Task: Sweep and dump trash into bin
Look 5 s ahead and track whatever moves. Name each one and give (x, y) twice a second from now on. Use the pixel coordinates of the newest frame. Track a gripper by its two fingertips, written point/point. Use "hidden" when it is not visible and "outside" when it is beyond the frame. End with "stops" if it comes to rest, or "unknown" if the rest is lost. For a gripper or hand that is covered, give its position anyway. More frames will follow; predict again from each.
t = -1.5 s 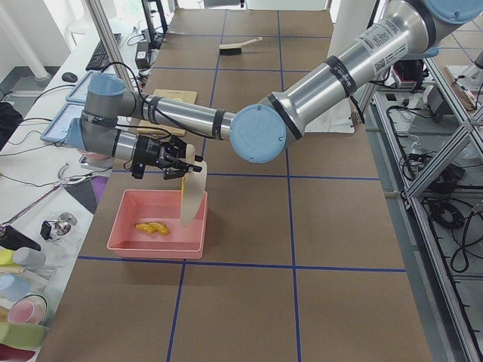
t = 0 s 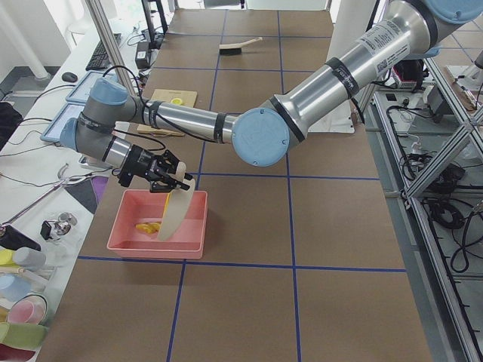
beige dustpan: (176, 205) (178, 204) (180, 203) (180, 202) (175, 203) (171, 203) (160, 179) (155, 137) (157, 114) (170, 112) (191, 115)
pink rectangular bin: (158, 224) (155, 221) (152, 217) (150, 216) (150, 221) (151, 226) stops
yellow toy corn cob: (168, 202) (166, 203) (163, 204) (160, 206) (157, 211) (153, 216) stops
yellow-brown toy ginger root: (152, 228) (147, 221) (141, 214) (136, 210) (135, 214) (133, 218) stops
robot's left gripper: (190, 188)/(192, 180) (197, 176)/(199, 168) (195, 177)/(197, 169) (200, 193)/(202, 186) (196, 197)/(198, 189) (197, 191)/(199, 181) (186, 167)/(190, 158) (173, 132)/(179, 124) (183, 118)/(189, 112) (195, 114)/(200, 109) (219, 122)/(223, 117)

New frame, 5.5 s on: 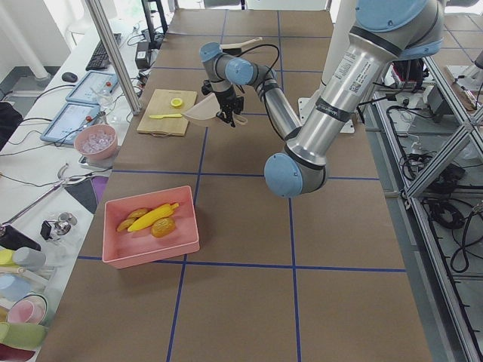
beige dustpan: (208, 112) (222, 114) (233, 118) (239, 124) (244, 131) stops
robot's left gripper: (233, 127)/(238, 122) (238, 132)/(244, 129) (245, 140)/(252, 139) (245, 149)/(251, 149) (244, 154)/(251, 154) (235, 148)/(253, 147) (218, 141)/(238, 138) (195, 159)/(211, 144) (197, 195)/(201, 171) (212, 225)/(210, 200) (216, 249)/(214, 223)

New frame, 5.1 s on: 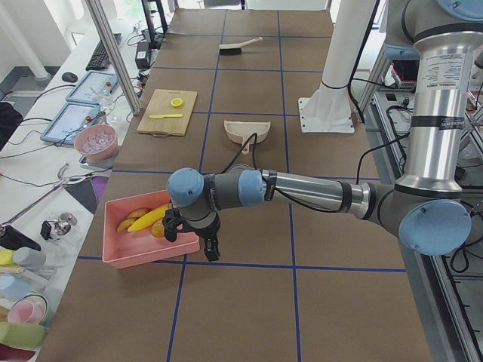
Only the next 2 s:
robot's left gripper: (217, 255)/(215, 228) (218, 265)/(217, 237) stops

